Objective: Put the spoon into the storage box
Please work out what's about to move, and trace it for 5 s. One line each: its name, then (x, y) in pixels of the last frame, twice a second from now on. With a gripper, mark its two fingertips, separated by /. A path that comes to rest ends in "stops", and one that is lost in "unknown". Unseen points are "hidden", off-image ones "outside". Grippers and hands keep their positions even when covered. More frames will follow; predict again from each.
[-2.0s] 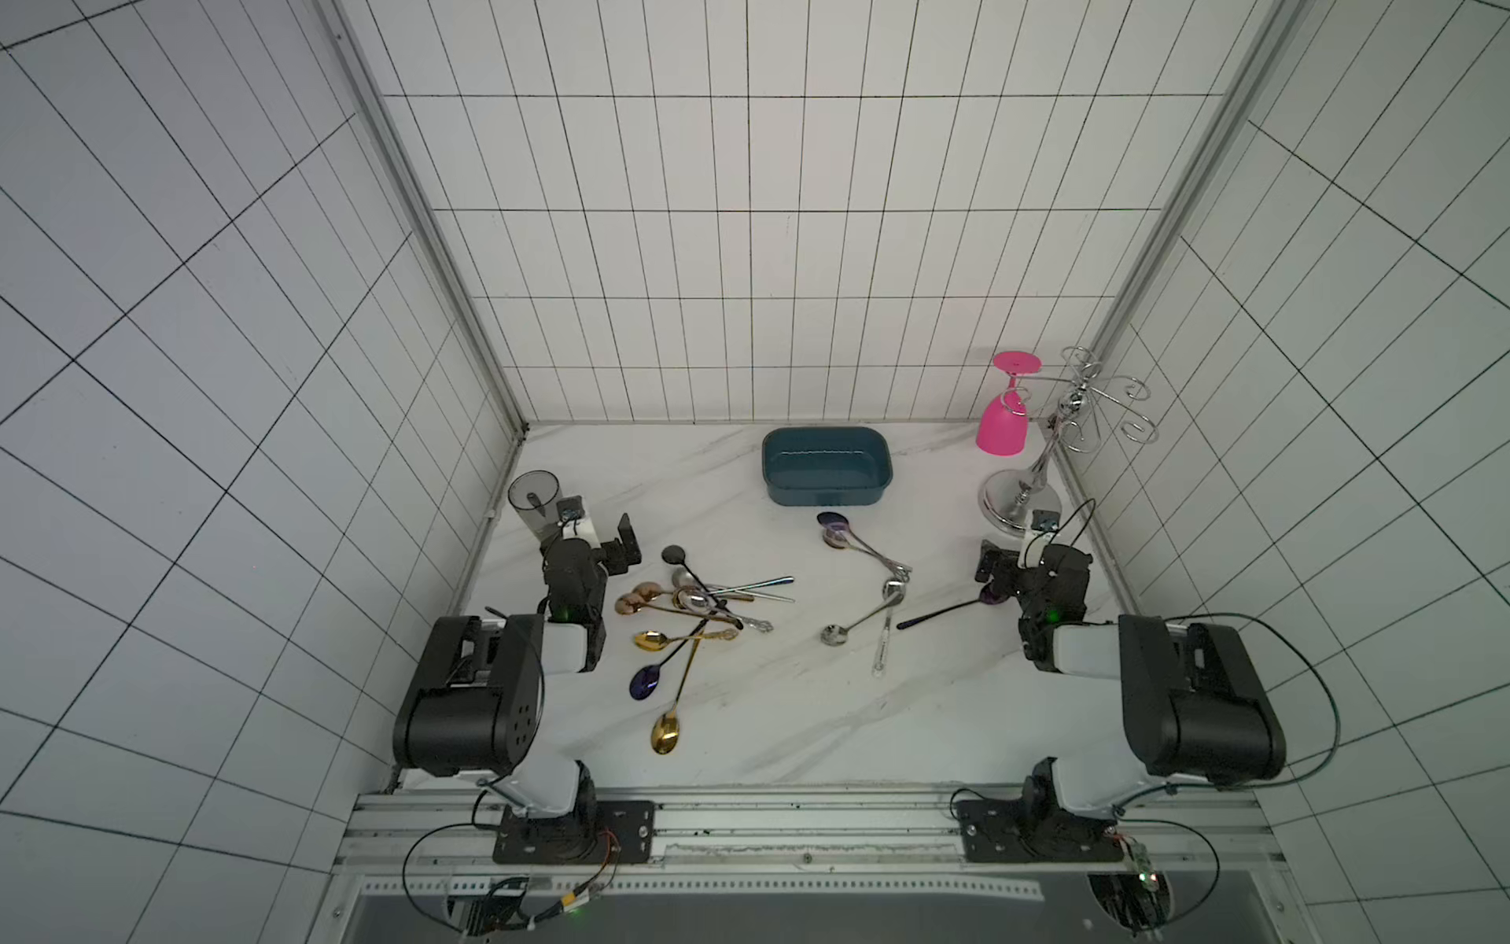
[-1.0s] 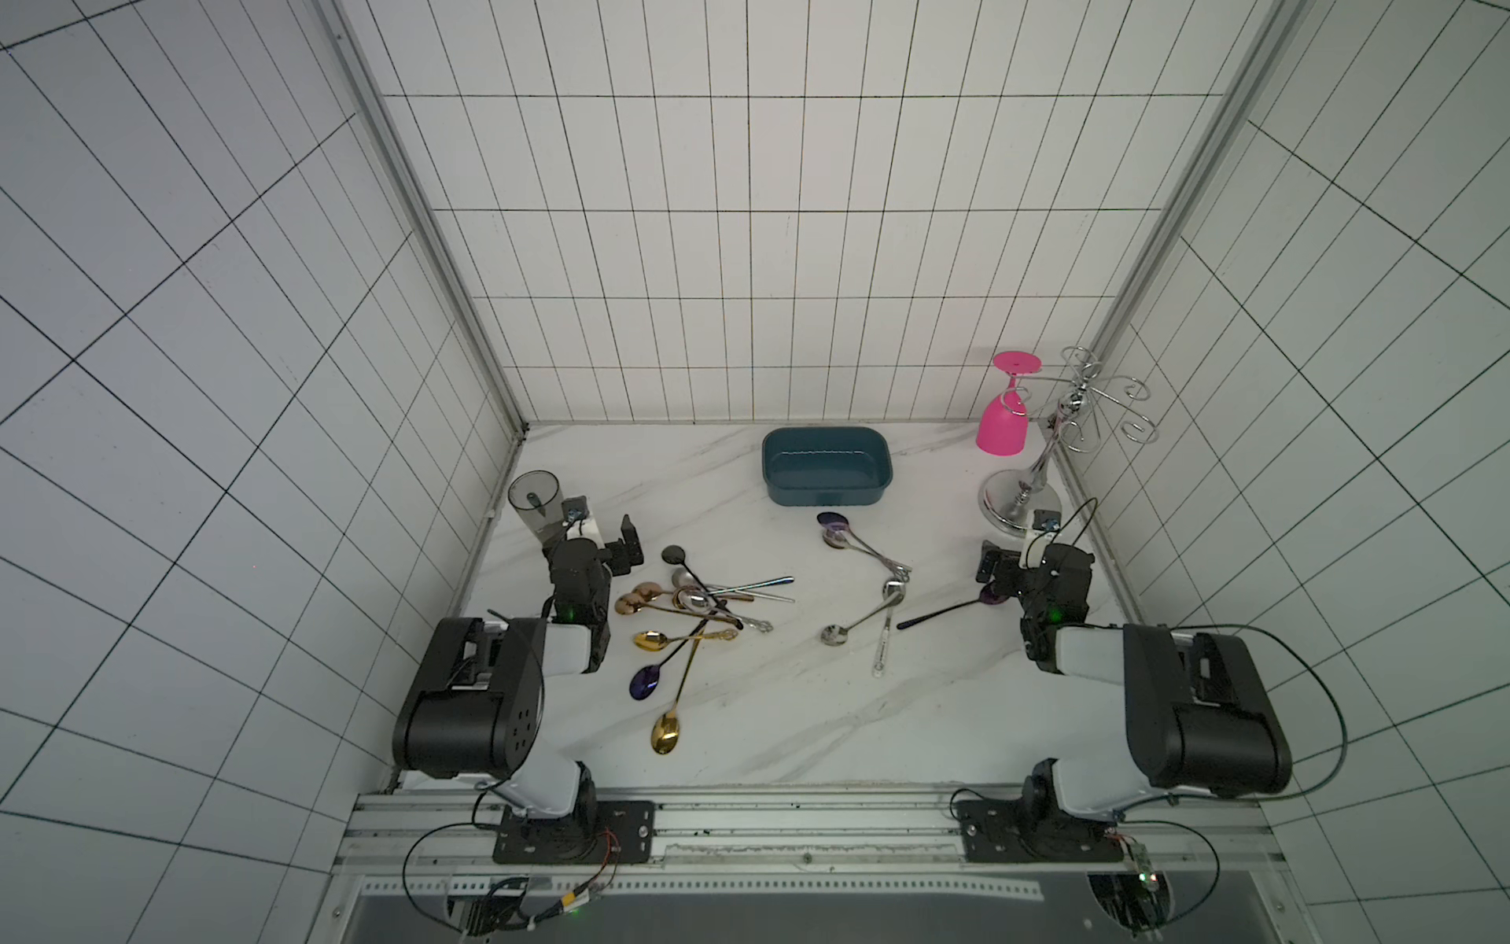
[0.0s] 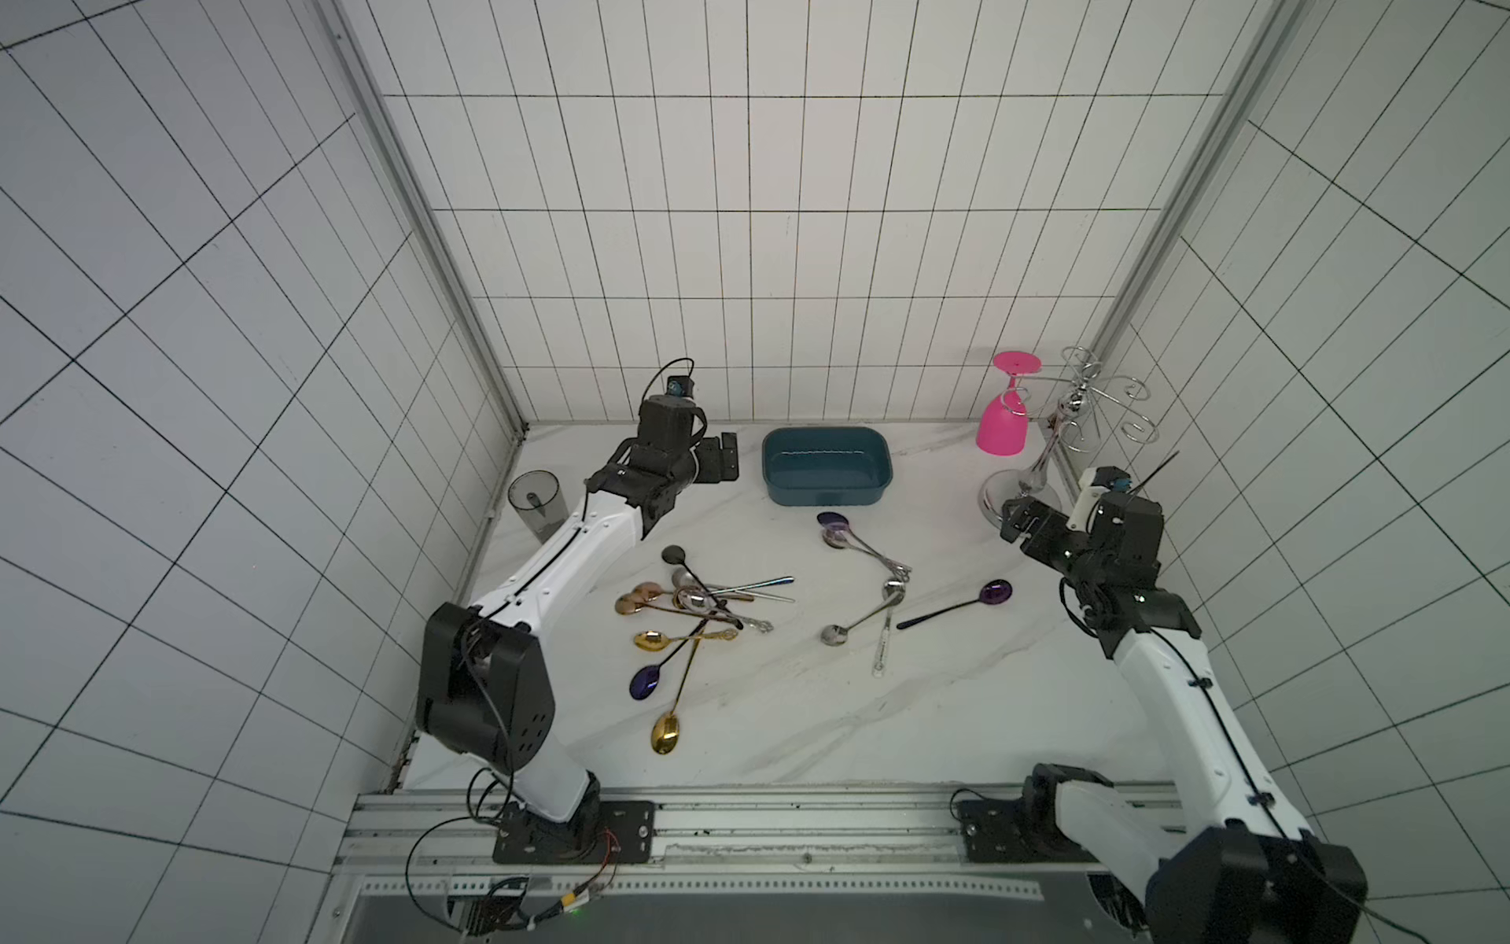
teal storage box: (826, 465) (826, 465) (826, 465) (826, 465) (826, 465) (824, 467) (809, 474) (787, 515) (771, 563) (781, 610) (791, 615)
robot's left gripper: (677, 445)/(733, 445) (741, 440)/(789, 438) (756, 458)/(794, 458) (763, 464)/(788, 464) (766, 454)/(780, 454) (765, 458)/(767, 458) (752, 436)/(755, 436) (731, 390)/(734, 391) (747, 491)/(749, 494) (769, 530)/(770, 533) (774, 528)/(775, 532)
robot's right gripper: (1006, 504)/(1058, 531) (1016, 527)/(1070, 555) (1015, 551)/(1072, 579) (1015, 554)/(1073, 581) (1014, 555)/(1072, 582) (1014, 555)/(1071, 582) (1006, 558)/(1064, 583) (968, 548)/(1028, 558) (897, 548)/(951, 538) (837, 559)/(877, 550) (816, 584)/(837, 580)

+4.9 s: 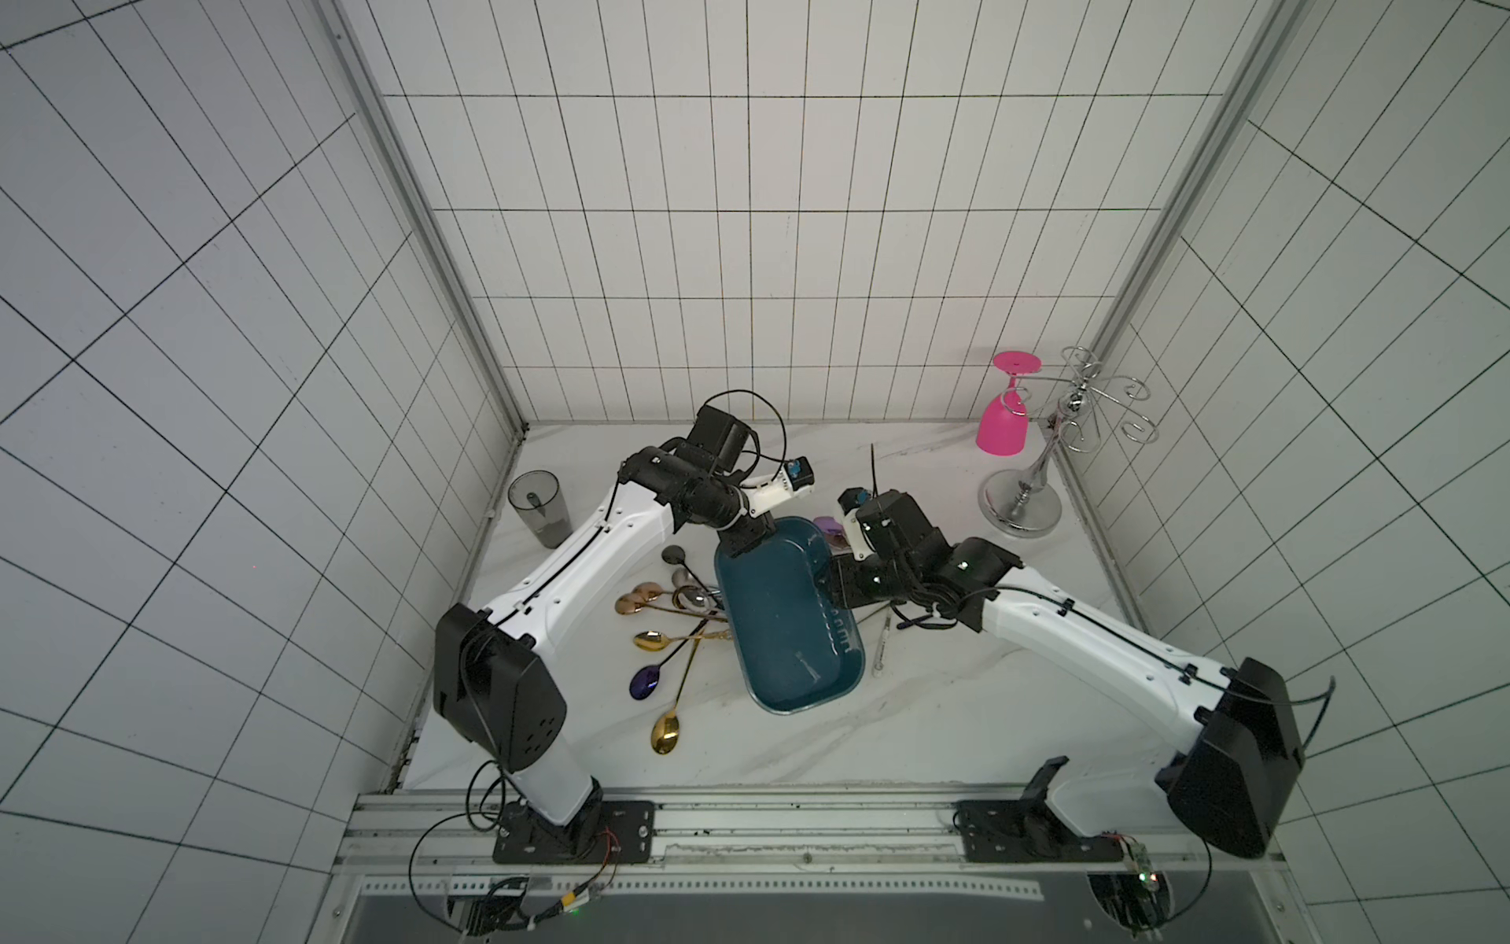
teal storage box: (790, 614) (793, 625) (787, 710) (775, 694) (764, 634) (764, 621) (781, 627) stops
ornate silver spoon: (724, 611) (724, 611) (724, 611) (724, 611) (716, 577) (715, 563) stops
iridescent spoon with blue handle: (736, 588) (736, 588) (736, 588) (736, 588) (724, 565) (716, 547) stops
black spoon: (698, 583) (698, 583) (698, 583) (698, 583) (682, 558) stops
long silver spoon: (727, 588) (727, 588) (727, 588) (727, 588) (719, 563) (713, 545) stops
robot's left gripper: (773, 529)/(775, 532) (765, 515)/(778, 541) (633, 446)/(693, 473) (597, 461)/(659, 473) (583, 459)/(648, 469) (582, 464)/(647, 472) (588, 478)/(651, 485) (597, 487)/(657, 493) (621, 493)/(677, 501) (648, 511)/(697, 521) (678, 524)/(720, 535)
robot's right gripper: (815, 581)/(843, 575) (824, 600)/(827, 599) (831, 688)/(834, 687) (818, 669)/(822, 668) (808, 623)/(811, 622) (807, 604)/(810, 604) (826, 625)/(830, 625) (834, 621)/(839, 621) (832, 595)/(854, 597) (895, 560)/(938, 566) (953, 562)/(1007, 566)

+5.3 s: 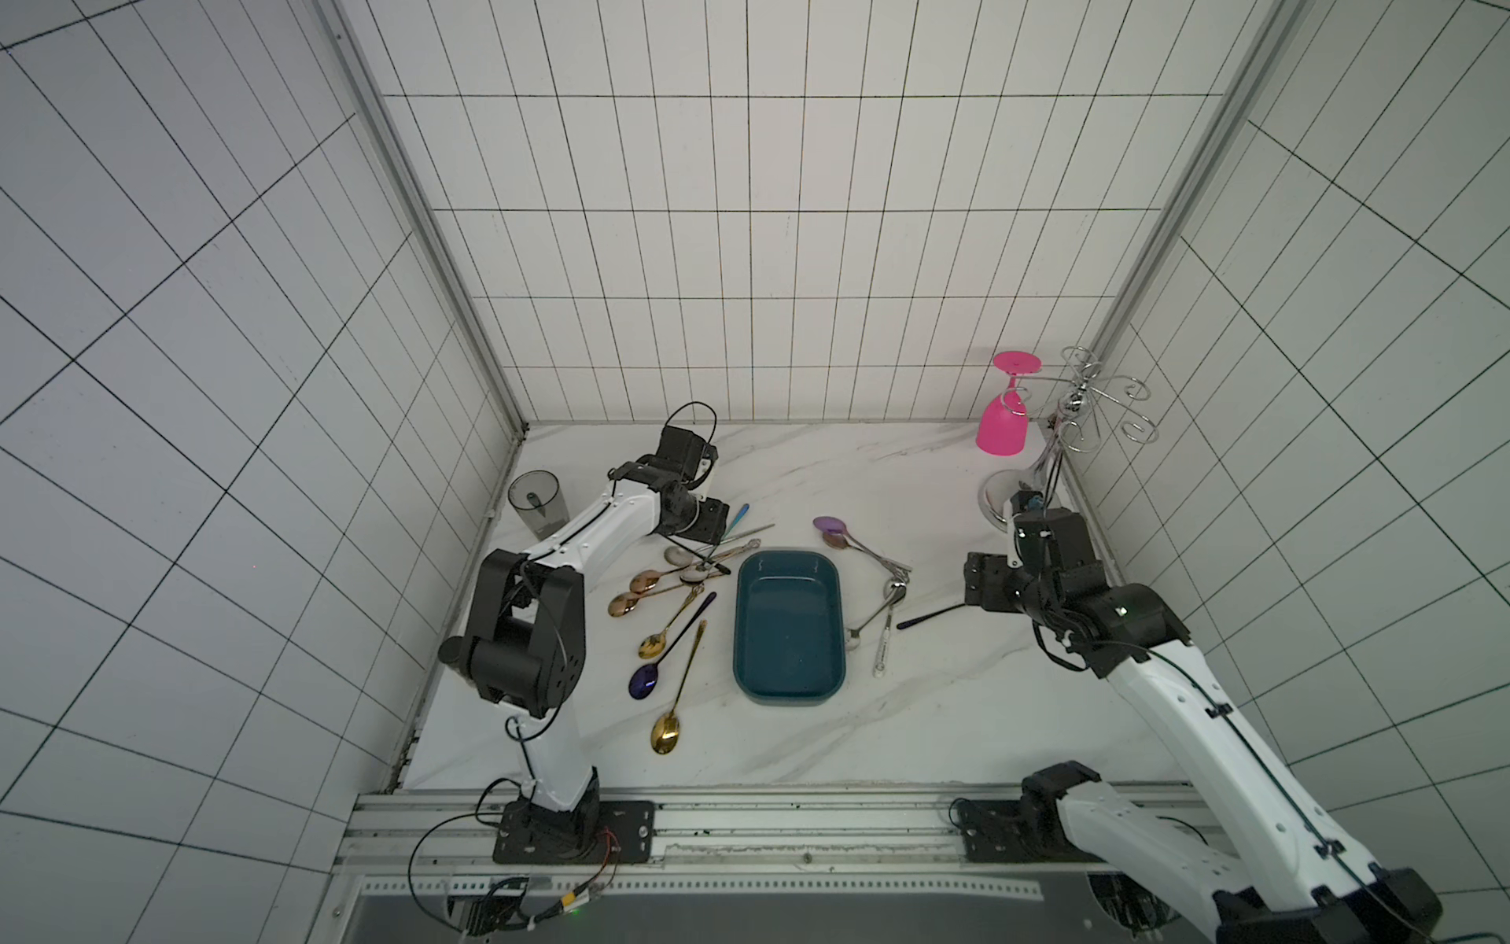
robot's left gripper: (690, 523)/(724, 531) (707, 543)/(732, 549) (710, 546)/(727, 551) (712, 548)/(723, 551) (717, 551)/(718, 552) (716, 543)/(717, 543) (712, 533)/(728, 538) (699, 546)/(712, 552) (698, 557)/(709, 563) (703, 559)/(704, 560) (708, 539)/(709, 539)

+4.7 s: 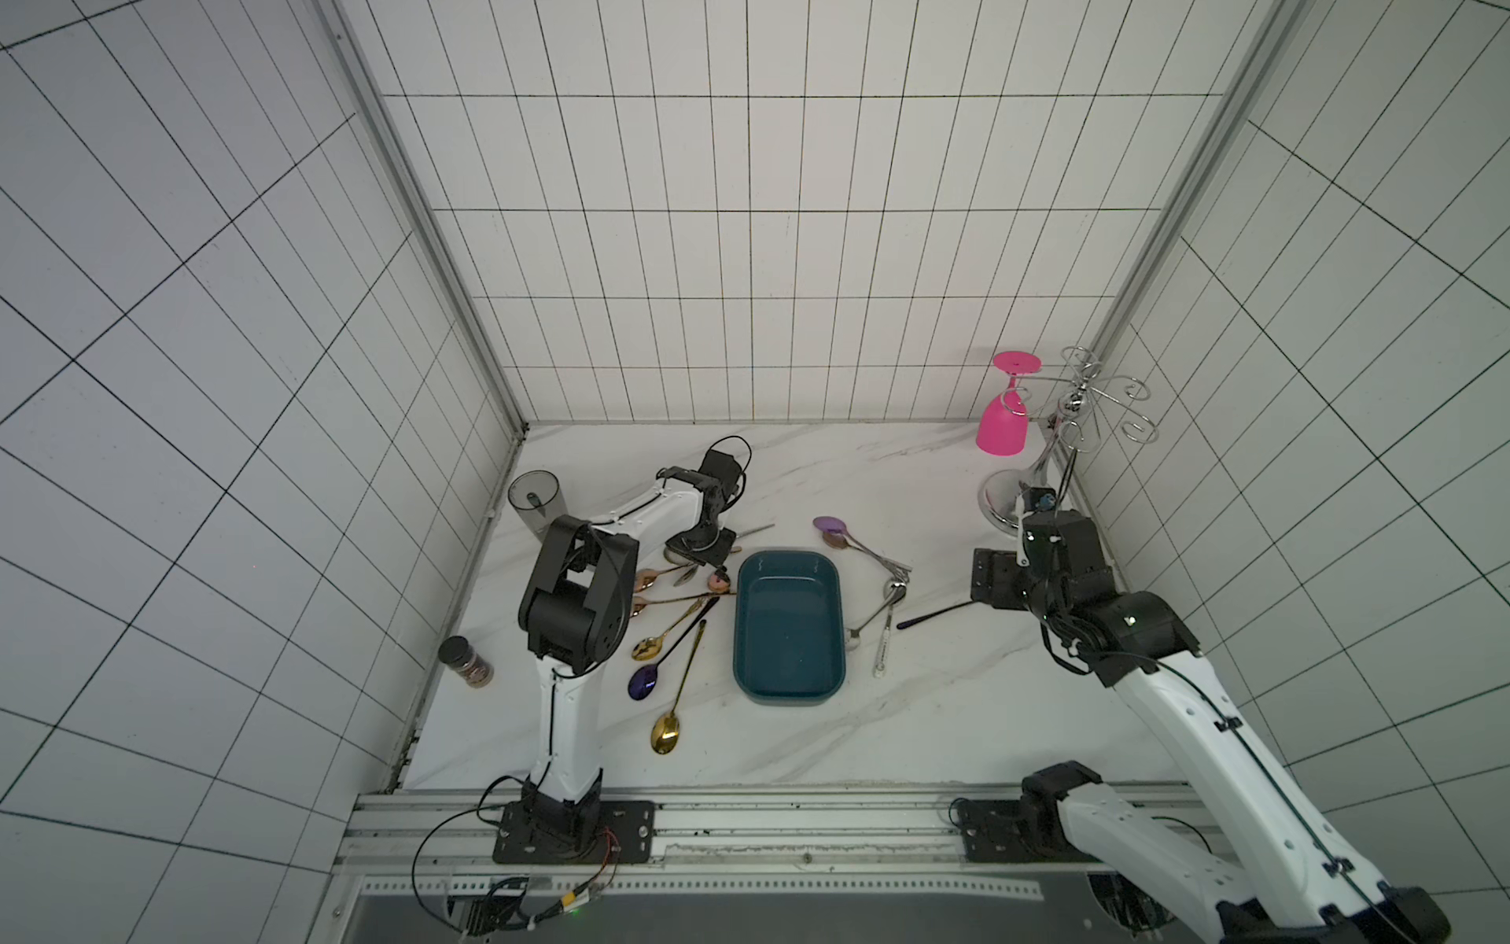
ornate silver spoon: (698, 555) (717, 531) (755, 573) (760, 602) (761, 624) stops
robot's left gripper: (703, 558)/(703, 558) (719, 536)/(719, 536) (760, 576)/(760, 575) (768, 607)/(768, 607) (765, 615)/(772, 613) (755, 597)/(777, 591) (690, 548)/(728, 542) (628, 529)/(679, 521) (617, 525)/(670, 517) stops
robot's right gripper: (977, 562)/(1043, 566) (975, 563)/(1040, 567) (974, 564)/(1039, 568) (972, 564)/(1037, 568) (970, 565)/(1035, 569) (958, 573)/(1016, 572) (920, 553)/(967, 549) (878, 529)/(915, 524) (849, 529)/(877, 524) (846, 537)/(860, 534) (853, 536)/(855, 536)

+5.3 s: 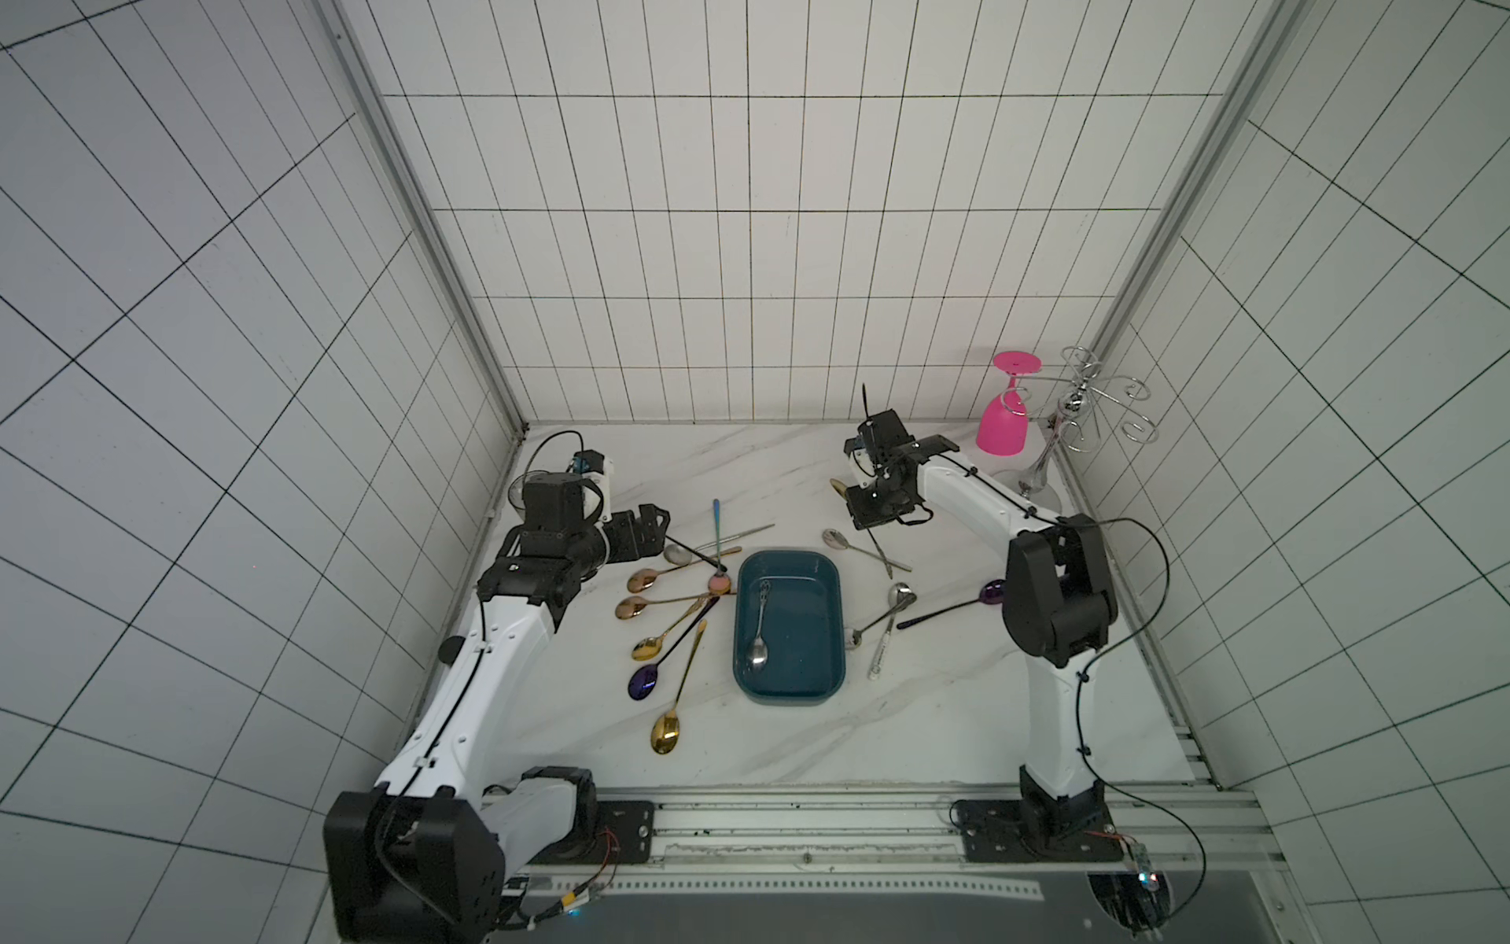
iridescent spoon: (861, 522) (851, 523) (831, 553) (820, 601) (812, 629) (810, 643) stops
robot's left gripper: (613, 524)/(666, 517) (607, 523)/(661, 516) (604, 522)/(659, 514) (602, 522)/(657, 514) (599, 521)/(655, 513) (597, 521)/(653, 513) (606, 521)/(660, 514) (622, 533)/(673, 527) (659, 544)/(702, 539) (694, 547)/(730, 545) (710, 545)/(737, 543)
robot's right gripper: (858, 519)/(859, 519) (846, 502)/(848, 501) (837, 556)/(837, 554) (807, 605)/(806, 604) (785, 622)/(784, 620) (783, 639)/(772, 625) (802, 630)/(785, 567) (850, 588)/(877, 523) (923, 561)/(988, 526) (954, 553)/(1027, 530) (957, 555)/(1029, 533)

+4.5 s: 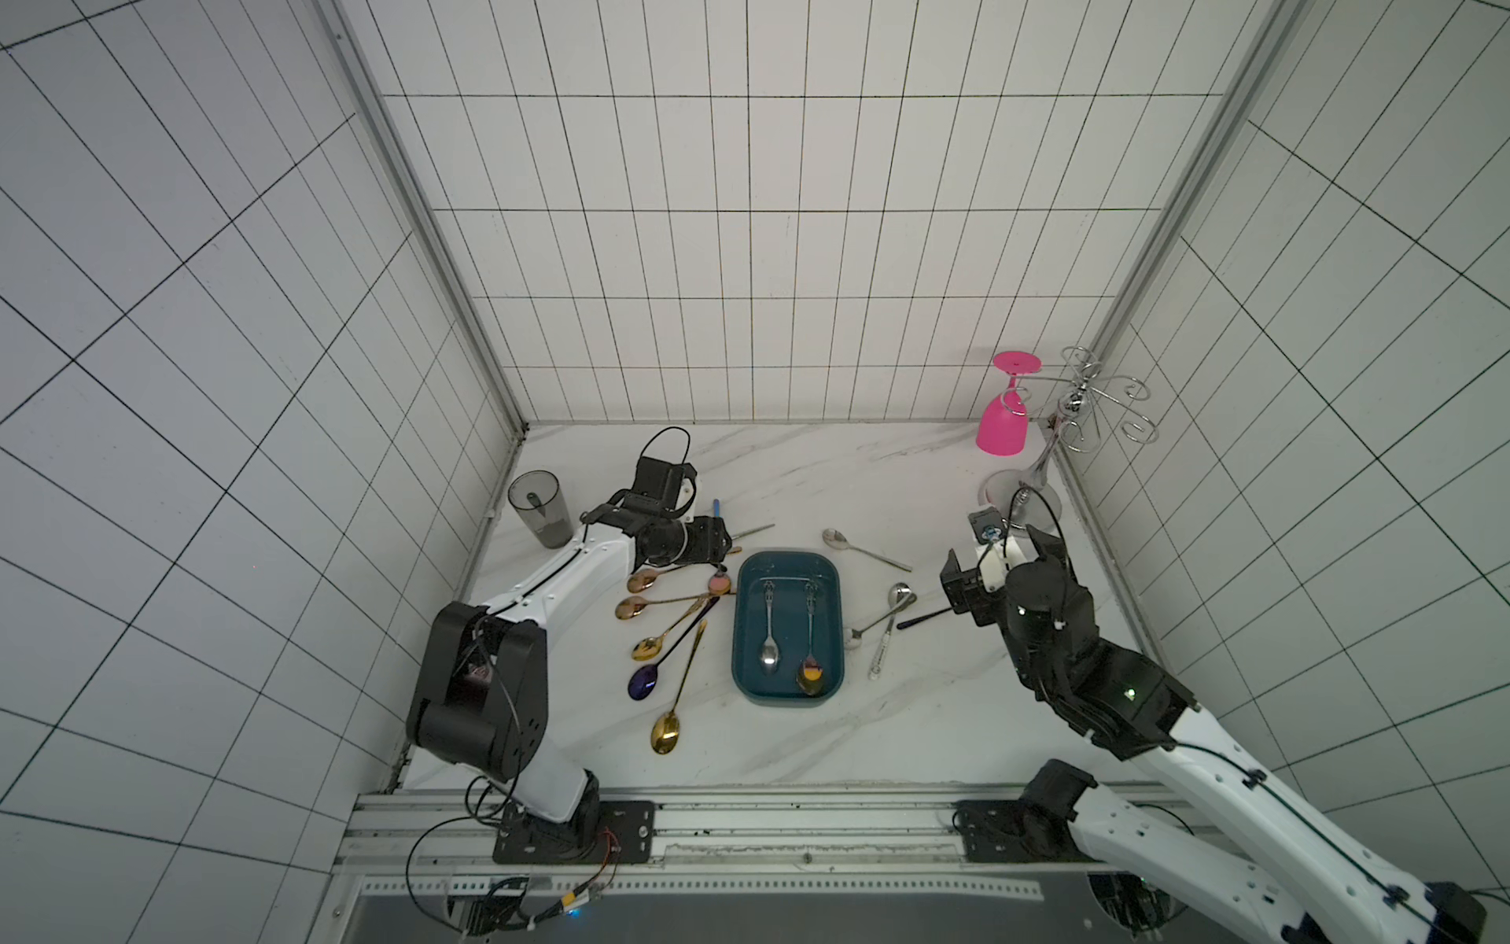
iridescent spoon with blue handle: (717, 555) (717, 555) (717, 555) (717, 555) (717, 555) (719, 554) (738, 555) (770, 594) (787, 630) (787, 648) (786, 651)
robot's left gripper: (694, 547)/(730, 545) (710, 545)/(737, 543) (714, 551)/(732, 549) (716, 551)/(727, 550) (718, 552)/(721, 551) (719, 550)/(721, 549) (743, 546)/(744, 546) (775, 590)/(776, 590) (788, 624)/(789, 624) (794, 640)/(798, 640) (789, 624)/(805, 624)

